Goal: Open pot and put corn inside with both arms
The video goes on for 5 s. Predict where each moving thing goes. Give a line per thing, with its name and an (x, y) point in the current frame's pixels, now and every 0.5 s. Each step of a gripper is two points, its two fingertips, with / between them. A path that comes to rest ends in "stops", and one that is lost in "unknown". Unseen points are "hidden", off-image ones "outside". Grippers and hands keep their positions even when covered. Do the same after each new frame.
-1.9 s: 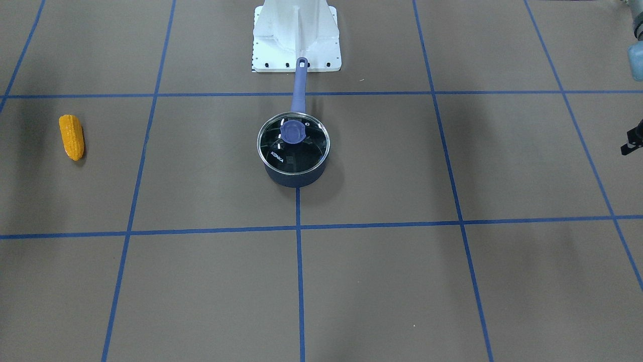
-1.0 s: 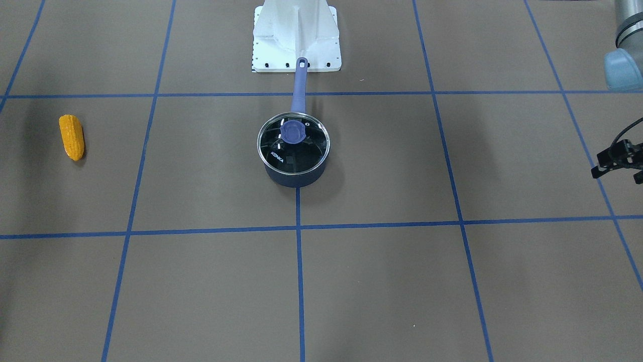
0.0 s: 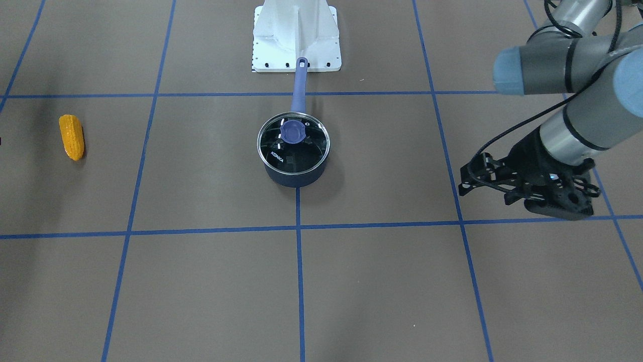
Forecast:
robot's left gripper: (484, 202)/(440, 192) (407, 182)/(364, 176) (358, 148)/(316, 144) (330, 129)/(290, 126) (325, 125)/(285, 122) (323, 124)/(284, 121) (324, 125)/(285, 122) (324, 125)/(285, 122) (320, 126)/(282, 122) (317, 125)/(279, 120) (315, 128)/(277, 122)
robot's right gripper: (6, 140)/outside (37, 133)/outside (71, 136)/(34, 147) (85, 134)/(50, 146) (86, 132)/(55, 142) (88, 131)/(62, 140) (85, 132)/(66, 139) (81, 134)/(66, 140) (84, 133)/(69, 139) (89, 134)/(75, 140) (90, 134)/(75, 141)

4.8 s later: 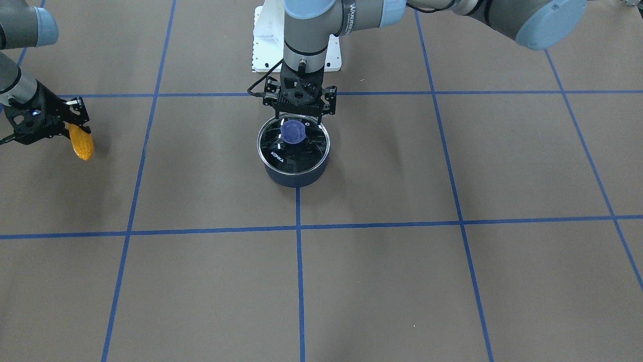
yellow corn cob: (80, 139) (80, 139) (80, 139) (80, 140) (80, 140) (82, 141) (98, 141) (153, 137) (208, 133) (260, 136) (301, 143)
glass lid with blue knob: (293, 143) (293, 143) (293, 143) (293, 143) (295, 144) (296, 144) (302, 146) (326, 155) (350, 165) (389, 175) (438, 184)
robot's left gripper: (316, 125)/(278, 119) (314, 131)/(277, 125) (311, 138)/(274, 132) (310, 140)/(276, 134) (308, 141)/(280, 136) (306, 141)/(281, 136) (307, 140)/(281, 136) (313, 143)/(287, 139) (349, 156)/(323, 151) (404, 174)/(377, 166) (453, 184)/(426, 175)
robot's right gripper: (90, 134)/(75, 140) (90, 135)/(75, 141) (89, 135)/(75, 141) (89, 135)/(75, 141) (89, 135)/(74, 141) (89, 135)/(75, 142) (96, 138)/(82, 144) (129, 138)/(116, 147) (208, 131)/(195, 141) (273, 124)/(259, 135) (306, 132)/(291, 143)

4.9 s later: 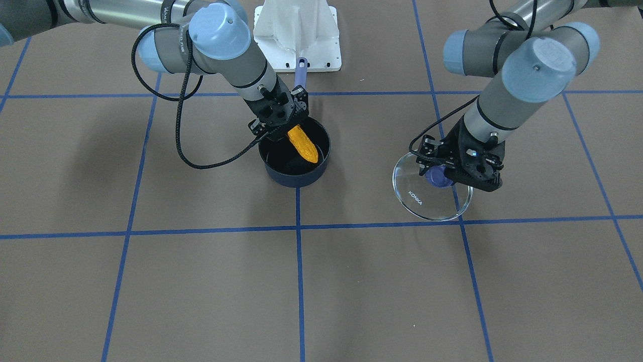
yellow corn cob: (301, 143) (298, 147) (294, 152) stops
glass lid with blue knob: (433, 185) (463, 181) (494, 178) (499, 177) (498, 178) (494, 179) stops
robot's left gripper: (447, 183)/(420, 175) (488, 183)/(463, 174) (513, 176)/(490, 167) (518, 176)/(496, 167) (515, 176)/(493, 168) (519, 176)/(488, 163) (539, 179)/(506, 167) (623, 179)/(584, 169) outside/(634, 155) outside/(636, 148) outside/(640, 147)
robot's right gripper: (305, 132)/(290, 143) (314, 123)/(283, 147) (297, 136)/(262, 161) (288, 141)/(253, 165) (286, 142)/(251, 166) (285, 142)/(250, 166) (264, 150)/(227, 175) (180, 181)/(136, 200) (81, 193)/(32, 202) outside outside

